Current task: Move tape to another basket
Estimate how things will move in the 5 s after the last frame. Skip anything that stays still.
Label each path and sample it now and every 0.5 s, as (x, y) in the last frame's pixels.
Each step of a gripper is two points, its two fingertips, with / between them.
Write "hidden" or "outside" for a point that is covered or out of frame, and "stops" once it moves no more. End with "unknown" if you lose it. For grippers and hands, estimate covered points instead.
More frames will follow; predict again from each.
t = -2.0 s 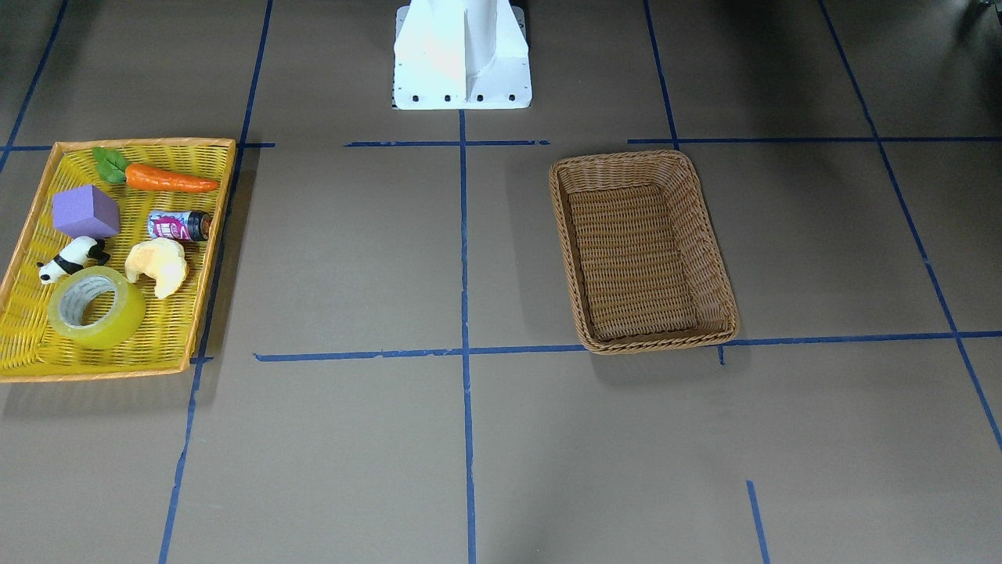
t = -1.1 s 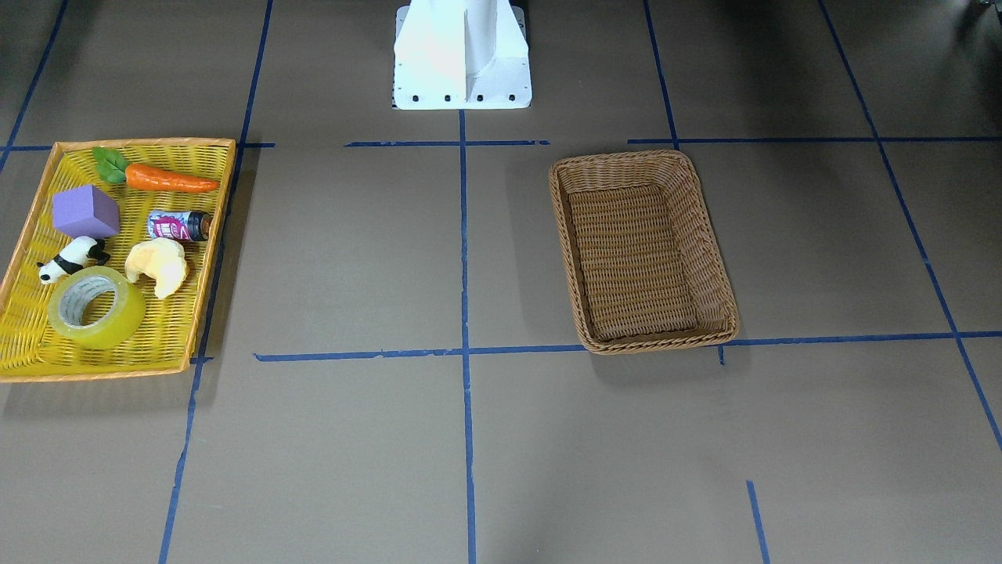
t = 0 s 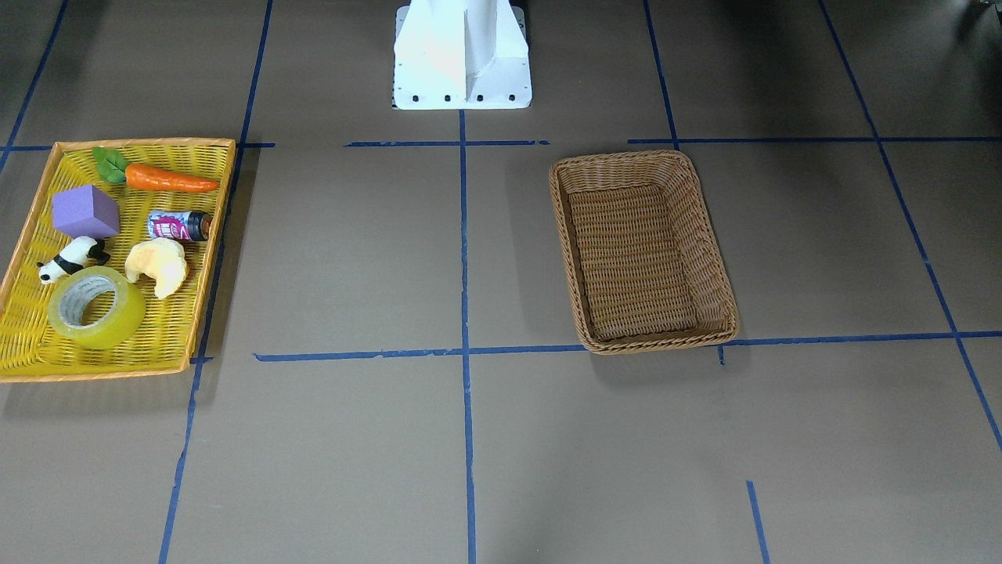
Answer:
robot's right gripper: outside outside outside (38, 288)/outside (84, 305)/(19, 317) (95, 315)/(33, 326) (95, 310)/(34, 320) (102, 306)/(42, 317) (98, 304)/(39, 314) (84, 310)/(51, 315) (76, 313)/(63, 315)

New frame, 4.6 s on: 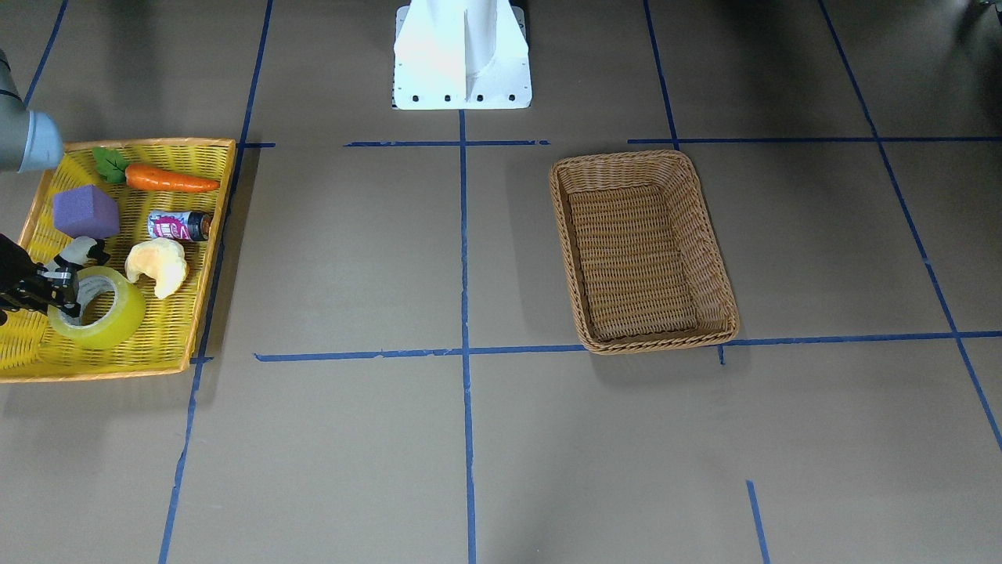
yellow tape roll: (97, 307) (83, 296) (92, 282) (158, 261) (221, 235) (277, 190) (344, 116) (404, 49) (427, 31) (451, 14) (462, 8)
robot's left gripper: outside outside outside outside (938, 247)/(889, 240) (814, 210)/(784, 199) (734, 168)/(719, 149) (663, 97)/(662, 69) (600, 33)/(608, 2) (537, 2)/outside outside
robot's right gripper: (82, 311)/(55, 315) (75, 312)/(61, 315) (56, 287)/(42, 290) (122, 268)/(110, 270) (219, 245)/(210, 248) (264, 205)/(257, 209) (322, 137)/(317, 144) (411, 64)/(409, 73) (440, 36)/(438, 46) (452, 23)/(450, 32) (466, 6)/(464, 16)

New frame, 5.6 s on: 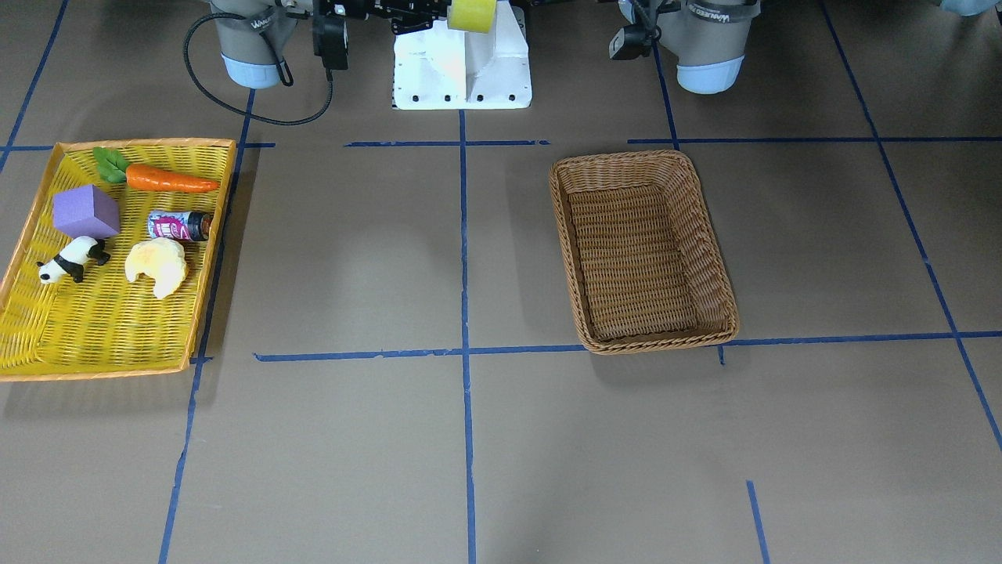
yellow tape roll: (473, 3) (473, 3) (474, 3) (476, 3) (487, 3) (502, 9) (525, 31) (564, 98) (602, 164) (628, 210) (636, 228)
robot's left gripper: outside outside outside outside outside outside (507, 19)/(504, 13) (538, 102)/(532, 98) (569, 168)/(559, 166) (607, 212)/(596, 211) (610, 229)/(598, 229)
robot's right gripper: (473, 1)/(470, 11) (475, 1)/(473, 11) (475, 1)/(473, 11) (475, 2)/(473, 12) outside/(464, 22) outside/(459, 26) (455, 9)/(443, 55) (395, 99)/(365, 136) (309, 202)/(258, 226) (189, 260)/(118, 280) (87, 259)/(5, 282)

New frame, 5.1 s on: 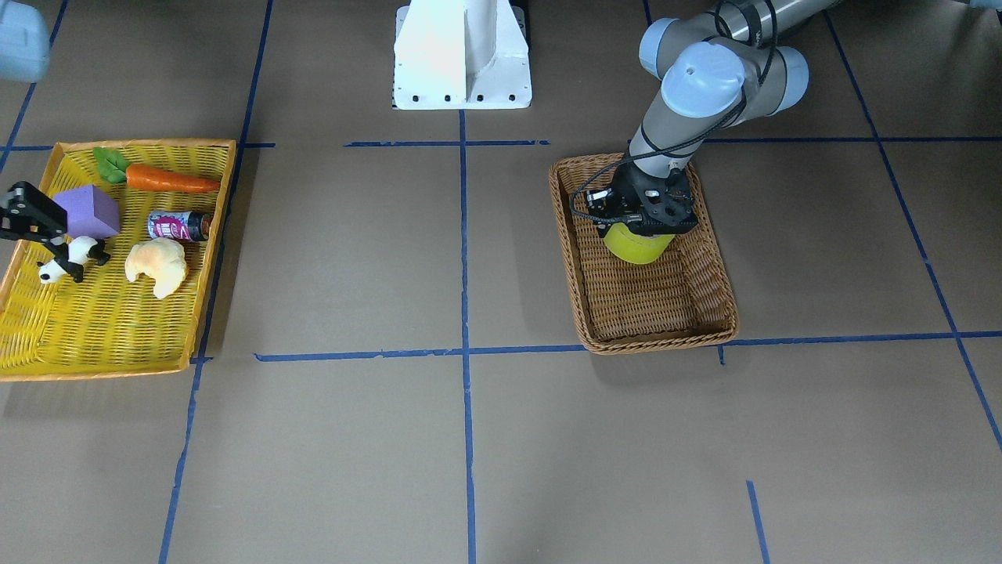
robot's left gripper: (612, 233)/(600, 233) (638, 239)/(601, 238) (718, 240)/(663, 236) (891, 224)/(834, 213) (1000, 198)/(944, 188) outside outside outside outside outside outside
robot's right gripper: (65, 256)/outside (28, 251)/outside outside outside outside outside stops

